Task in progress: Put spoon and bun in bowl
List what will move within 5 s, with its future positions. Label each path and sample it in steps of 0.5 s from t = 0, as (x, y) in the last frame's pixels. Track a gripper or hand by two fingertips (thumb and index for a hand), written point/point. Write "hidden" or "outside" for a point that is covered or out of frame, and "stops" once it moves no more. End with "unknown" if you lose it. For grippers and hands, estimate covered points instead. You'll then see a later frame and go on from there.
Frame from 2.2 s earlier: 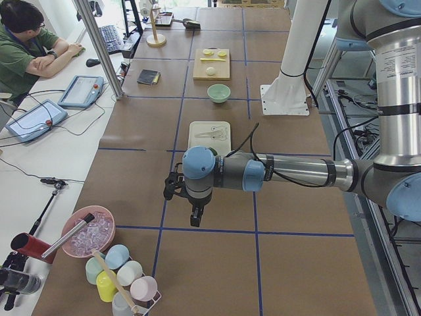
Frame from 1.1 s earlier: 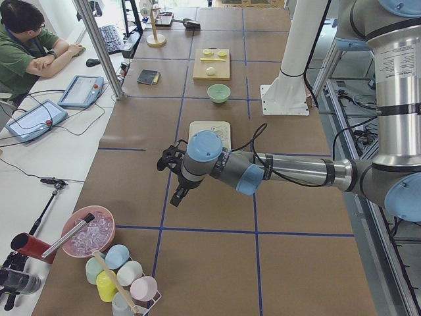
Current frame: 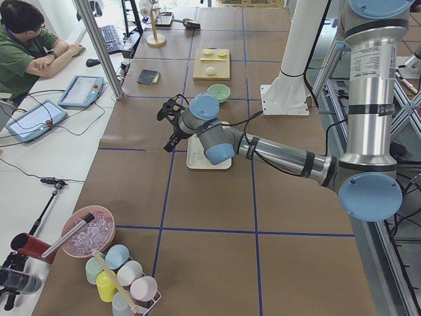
white spoon: hidden hidden hidden (210, 134) (210, 134) (209, 126) (209, 117) (209, 109) (211, 104) (213, 100) (215, 96)
robot's left gripper: (172, 143)/(183, 127) (189, 134)/(194, 120) (202, 132)/(203, 120) (204, 139)/(204, 129) (205, 140)/(205, 131) (206, 138)/(206, 133) (206, 134)/(206, 132) (206, 115)/(205, 113) (210, 96)/(208, 94) (212, 93)/(211, 91) (216, 96)/(211, 86)

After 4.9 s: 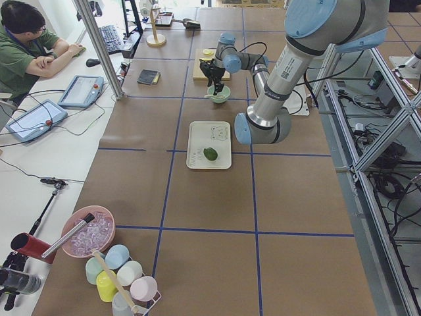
pale round bun: hidden hidden hidden hidden hidden (210, 70) (210, 70) (210, 70) (209, 71) (211, 75) (217, 83)
hand on the left: (38, 59)/(38, 66) (38, 58)/(39, 65) (38, 58)/(39, 65) (38, 59)/(39, 66) (38, 59)/(39, 67) (38, 60)/(38, 67) (35, 60)/(34, 67) (33, 60)/(29, 66) stops
robot's left gripper: (216, 96)/(210, 86) (206, 96)/(207, 85) (172, 116)/(182, 106) (149, 179)/(165, 164) (179, 227)/(189, 203) (191, 230)/(199, 206) (191, 229)/(199, 204) stops
robot's right gripper: (203, 5)/(201, 1) (203, 5)/(200, 1) (201, 8)/(197, 4) (200, 18)/(197, 14) (204, 34)/(202, 29) (213, 55)/(210, 48) (216, 71)/(214, 63) (216, 73)/(215, 68) (215, 72)/(214, 71) (213, 76)/(213, 75) (220, 83)/(220, 81)

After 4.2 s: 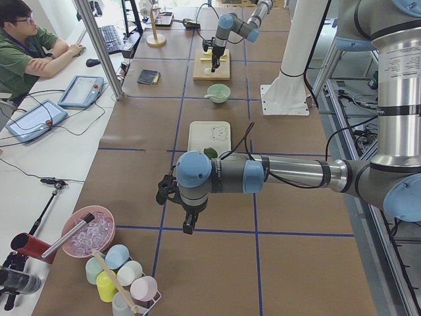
pale round bun: (209, 71) (214, 79) (219, 87) (223, 93) stops
hand on the left: (32, 61)/(28, 66) (32, 61)/(28, 66) (32, 61)/(28, 66) (32, 61)/(28, 66) (32, 61)/(28, 66) (32, 61)/(28, 66) (32, 61)/(28, 66) (32, 61)/(28, 66) (33, 55)/(29, 58) (34, 48)/(30, 47) (35, 42)/(31, 37)
robot's right gripper: (213, 74)/(213, 73) (217, 79)/(216, 79) (221, 84)/(220, 79) (214, 74)/(212, 66) (197, 47)/(192, 39) (190, 18)/(184, 12) (203, 4)/outside outside stops

